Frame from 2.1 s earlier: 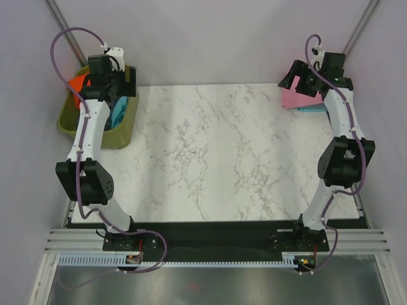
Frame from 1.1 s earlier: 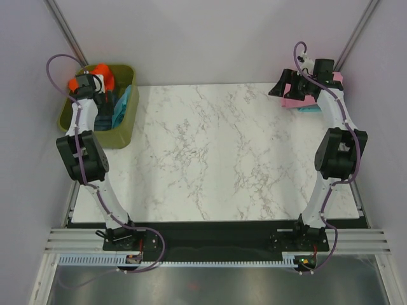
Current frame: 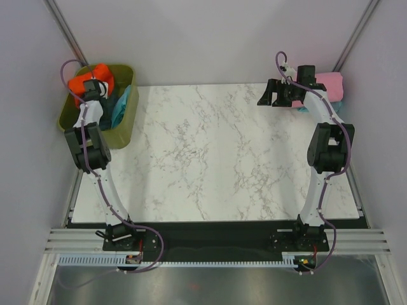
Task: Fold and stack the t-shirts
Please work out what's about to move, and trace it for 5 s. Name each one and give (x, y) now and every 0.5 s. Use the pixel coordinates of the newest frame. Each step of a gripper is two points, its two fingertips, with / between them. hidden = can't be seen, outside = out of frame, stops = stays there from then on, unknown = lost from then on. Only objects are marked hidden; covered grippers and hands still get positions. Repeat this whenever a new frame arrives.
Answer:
dark slate-blue t-shirt: (106, 112) (106, 107) (107, 100) (145, 96) (180, 97) (192, 124) (203, 147) (203, 147) (207, 143) (215, 120) (228, 100)
orange t-shirt: (91, 83) (85, 88) hidden hidden (92, 102) stops
robot's left gripper: (93, 118)/(101, 118) (95, 111)/(96, 111) (98, 74)/(99, 74) (130, 41)/(131, 41) (146, 56)/(164, 67) (161, 139)/(174, 141) (147, 142)/(160, 141) (145, 138)/(158, 136) (143, 136)/(156, 134) (149, 128)/(161, 127) (165, 128)/(177, 128)
robot's right gripper: (258, 104)/(271, 105) (257, 101)/(271, 102) (257, 99)/(271, 100) (266, 93)/(283, 93) (277, 86)/(297, 82) (247, 113)/(260, 110) (218, 129)/(229, 125) (203, 140)/(211, 132) (212, 133)/(212, 133) (220, 67)/(220, 67) (241, 71)/(241, 71)

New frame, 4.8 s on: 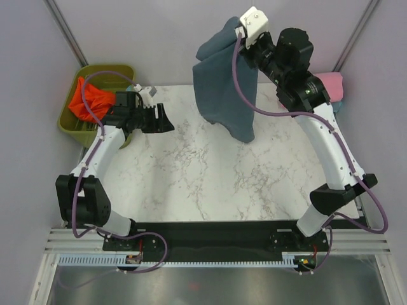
dark slate-blue t-shirt: (226, 85) (233, 132) (210, 154) (209, 154) (209, 154) (209, 154) (214, 154) (220, 153) (224, 152) stops
robot's left gripper: (162, 128)/(174, 128) (166, 124)/(178, 124) (165, 114)/(177, 114) (165, 119)/(177, 119) (164, 122)/(176, 122) (164, 123)/(176, 123) (167, 124)/(178, 123) (167, 118)/(178, 118) (168, 120)/(179, 119) (168, 134)/(179, 133) (165, 131)/(176, 130)
robot's right gripper: (240, 39)/(240, 39) (228, 121)/(228, 121) (210, 115)/(220, 104) (222, 111)/(234, 105) (223, 117)/(233, 111) (229, 116)/(230, 116) (238, 71)/(238, 71) (267, 130)/(284, 118) (238, 112)/(250, 102) (210, 111)/(217, 104) (191, 136)/(196, 129)

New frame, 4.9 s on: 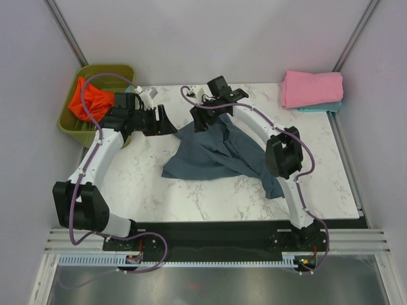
dark slate-blue t-shirt: (224, 152) (224, 152) (224, 152) (223, 152) (223, 152) (226, 144) (229, 140) (240, 108) (245, 101) (241, 108) (235, 111)
robot's left gripper: (166, 131)/(177, 130) (148, 145)/(160, 143) (134, 159)/(146, 154) (132, 157)/(144, 152) (136, 154)/(147, 149) (158, 134)/(168, 131) (173, 125)/(182, 122) (173, 122)/(182, 120) (178, 117)/(188, 115) (192, 113)/(202, 115) (195, 115)/(205, 118)
robot's right gripper: (194, 132)/(200, 124) (179, 143)/(184, 135) (171, 142)/(176, 135) (177, 134)/(179, 131) (183, 127)/(183, 127) (226, 65)/(226, 65) (240, 74)/(240, 74) (249, 18)/(249, 18) (236, 22)/(236, 22) outside (237, 21)/(237, 21)

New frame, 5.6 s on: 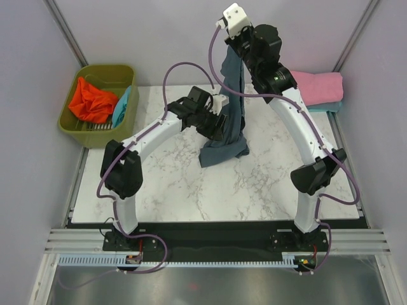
dark slate-blue t-shirt: (228, 116) (229, 116) (217, 113) (221, 115) (223, 121) (225, 126) (226, 130) stops
robot's left gripper: (214, 135)/(223, 140) (221, 136)/(221, 136) (189, 107)/(189, 107) (181, 94)/(181, 94) (182, 103)/(183, 104) (186, 109)/(191, 114) (190, 120)/(194, 124) (191, 126)/(195, 129) (198, 144)/(202, 146) (182, 120)/(190, 123) (186, 137)/(193, 139)
robot's right gripper: (237, 28)/(237, 28) (244, 26)/(244, 26) (271, 35)/(271, 35) (303, 28)/(303, 28) (275, 62)/(275, 62) (275, 75)/(275, 75) (270, 70)/(270, 70) (268, 74)/(268, 74) stops

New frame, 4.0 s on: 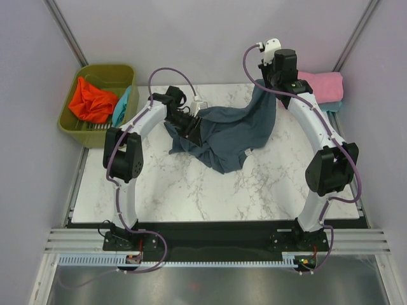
dark slate-blue t-shirt: (226, 131) (227, 132) (228, 132) (229, 135) (231, 136) (231, 137) (231, 137) (230, 137) (235, 133) (247, 127) (256, 142)
robot's left gripper: (198, 144)/(202, 146) (182, 120)/(190, 123) (186, 137)/(193, 139) (199, 160)/(206, 162) (193, 142)/(200, 146) (188, 148)/(194, 150) (187, 149)/(192, 150) (188, 147)/(188, 147) (179, 112)/(179, 112) (165, 96)/(165, 96) (139, 107)/(139, 107)
robot's right gripper: (268, 75)/(268, 75) (268, 75)/(268, 75) (268, 75)/(268, 75) (268, 75)/(268, 75) (268, 74)/(268, 74) (268, 76)/(268, 76) (267, 76)/(267, 76) (268, 76)/(268, 76) (281, 69)/(281, 69) (333, 67)/(333, 67) outside

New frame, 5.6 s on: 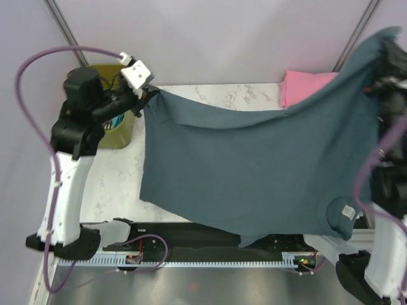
dark slate-blue t-shirt: (266, 159) (232, 164) (235, 161) (235, 161) (235, 161) (235, 161) (235, 161) (235, 161) (235, 161) (240, 155) (254, 139)
robot's left gripper: (158, 88)/(158, 88) (173, 114)/(173, 114) (169, 114)/(176, 119) (168, 127)/(172, 132) (179, 132)/(182, 137) (175, 137)/(179, 142) (173, 130)/(176, 135) (172, 128)/(175, 133) (172, 130)/(173, 131) (170, 122)/(170, 122) (165, 91)/(165, 91)
robot's right gripper: (389, 36)/(389, 36) (285, 84)/(285, 84) (269, 81)/(269, 81) (270, 84)/(270, 84) (271, 85)/(271, 85) (271, 86)/(271, 86) (271, 87)/(271, 87) (270, 87)/(270, 87) (270, 88)/(270, 88) (278, 84)/(278, 84) (342, 57)/(342, 57)

